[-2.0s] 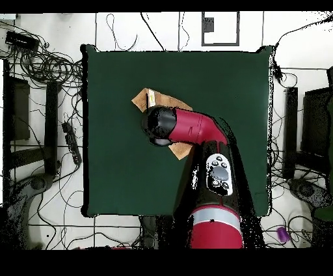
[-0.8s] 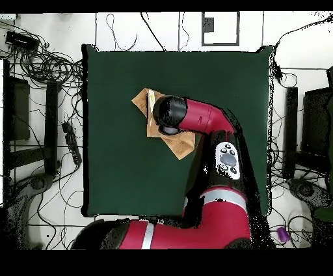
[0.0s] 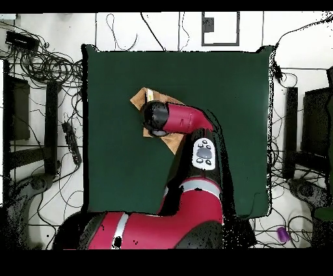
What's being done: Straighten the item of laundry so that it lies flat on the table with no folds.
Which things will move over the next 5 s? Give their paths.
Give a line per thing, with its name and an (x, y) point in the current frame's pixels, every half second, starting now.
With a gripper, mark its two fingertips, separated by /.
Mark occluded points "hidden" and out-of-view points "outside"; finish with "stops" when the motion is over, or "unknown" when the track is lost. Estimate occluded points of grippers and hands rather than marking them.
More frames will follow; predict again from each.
gripper: (159, 121)/(168, 121) (150, 127)/(159, 126) (155, 135)/(155, 135) (158, 138)/(158, 138) (158, 139)/(158, 139) (152, 138)/(161, 138) (152, 138)/(161, 138) (150, 136)/(160, 135) (149, 130)/(159, 130) (151, 126)/(161, 126) (158, 121)/(168, 121)

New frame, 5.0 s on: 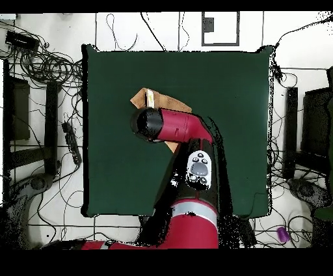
tan towel with white label: (166, 120) (166, 120) (166, 120) (166, 120) (166, 120) (166, 120) (166, 120) (166, 121) (167, 124) (168, 127) (176, 130)
gripper: (158, 121)/(168, 121) (163, 113)/(173, 114) (163, 113)/(173, 114) (162, 113)/(172, 113) (162, 113)/(171, 114) (166, 114)/(166, 114) (166, 114)/(166, 114) (166, 115)/(166, 115) (164, 122)/(164, 122) (165, 125)/(165, 125) (185, 130)/(185, 130)

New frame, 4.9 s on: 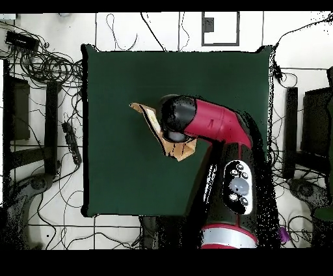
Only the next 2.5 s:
tan towel with white label: (172, 129) (193, 131) (212, 130) (214, 128) (217, 127) (225, 123)
gripper: (180, 128)/(180, 128) (208, 133)/(208, 133) (229, 132)/(229, 132) (228, 127)/(228, 127) (232, 124)/(232, 124) (239, 123)/(239, 123)

